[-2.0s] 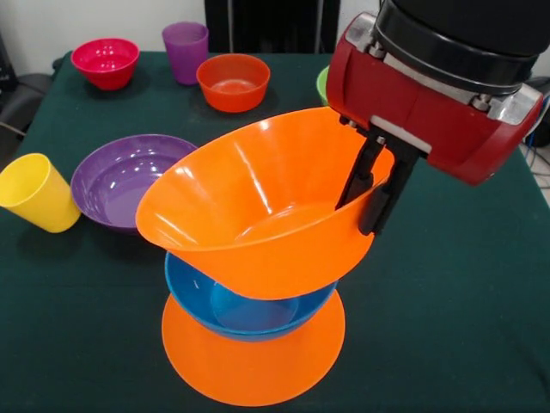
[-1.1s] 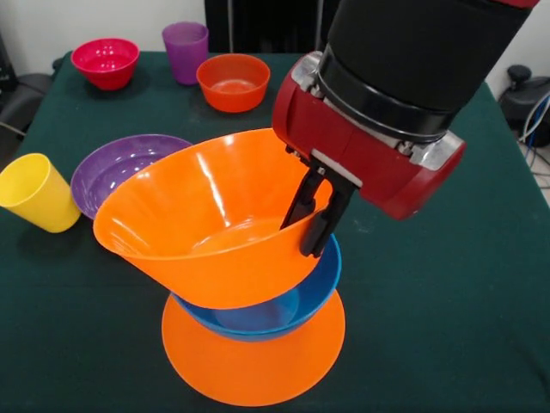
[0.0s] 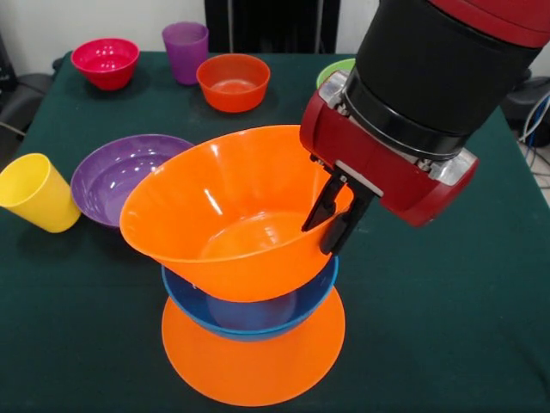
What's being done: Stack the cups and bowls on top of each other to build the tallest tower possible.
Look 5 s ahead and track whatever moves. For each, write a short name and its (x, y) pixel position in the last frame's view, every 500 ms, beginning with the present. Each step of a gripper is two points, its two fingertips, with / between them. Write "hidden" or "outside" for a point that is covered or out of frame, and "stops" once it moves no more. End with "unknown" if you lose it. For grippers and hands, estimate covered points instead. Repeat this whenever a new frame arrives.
large orange bowl: (237, 213) (242, 223) (237, 235) (237, 235) (239, 233) stops
gripper: (322, 246)/(322, 246) (327, 255)/(327, 255) (321, 279)/(321, 279) (322, 279)/(322, 279) (333, 285)/(315, 271) (340, 292)/(297, 259) (342, 287)/(300, 254) (398, 228)/(353, 196) (448, 146)/(398, 117) (414, 81)/(370, 57) (357, 45)/(323, 23)

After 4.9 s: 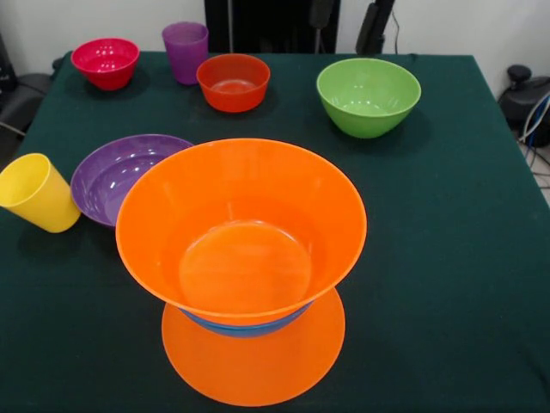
gripper: (364, 51)/(328, 29) (349, 34)/(318, 13) (330, 36)/(302, 18) (252, 45)/(233, 29) (203, 72)/(190, 56) (184, 105)/(173, 89) (191, 120)/(177, 105) (181, 129)/(166, 115) (175, 128)/(159, 115) (178, 136)/(162, 123) (166, 140)/(150, 128)

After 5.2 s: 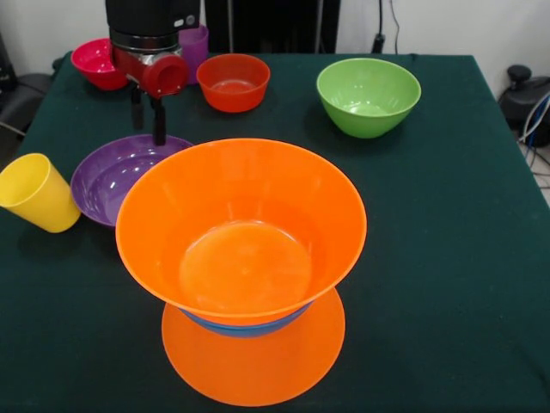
wide purple bowl: (138, 183) (138, 183) (146, 164) (148, 158) (148, 158) (148, 158) (148, 158) (149, 159) (152, 160) (156, 156) (172, 128)
yellow cup: (39, 193) (39, 193) (49, 188) stops
gripper: (156, 142)/(140, 130) (160, 154)/(145, 142) (176, 164)/(161, 153) (178, 165)/(163, 153) (171, 154)/(155, 142) (150, 127)/(135, 116) (130, 126)/(118, 114) (145, 130)/(132, 120) (144, 129)/(144, 129) (140, 124)/(140, 123) (143, 90)/(143, 90)

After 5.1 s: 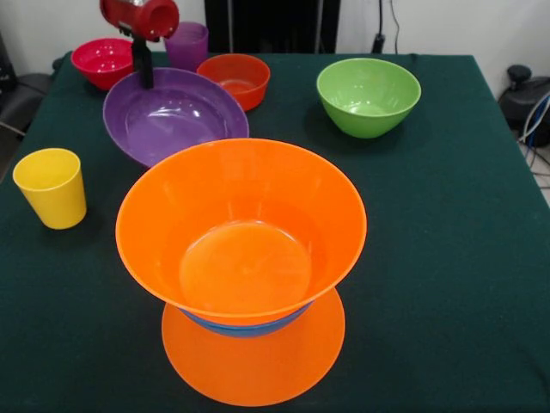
wide purple bowl: (176, 121) (189, 94) (195, 62) (225, 28) (266, 7) (292, 9) (309, 50) (317, 115) (307, 162) (280, 188) (255, 205)
gripper: (145, 85)/(145, 85) (146, 57)/(146, 57) (142, 21)/(142, 21) outside outside outside outside (231, 67)/(231, 67) (226, 112)/(226, 112) (206, 139)/(206, 139) (186, 156)/(186, 156)

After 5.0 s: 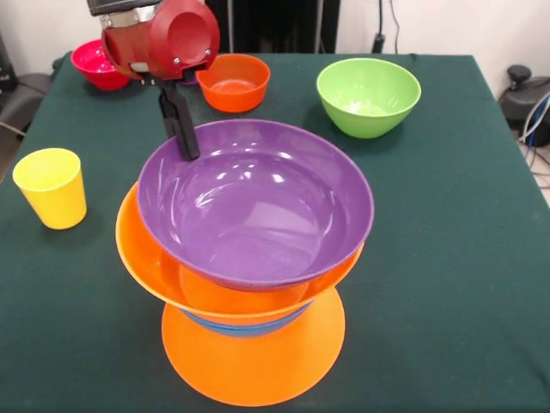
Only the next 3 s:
wide purple bowl: (255, 205) (231, 225) (236, 232) (232, 234) (229, 237) (229, 240) (234, 242)
gripper: (183, 158)/(183, 158) (168, 180)/(168, 180) (180, 186)/(180, 186) (194, 188)/(171, 182) (191, 181)/(169, 175) (171, 147)/(146, 144) (156, 115)/(129, 115)

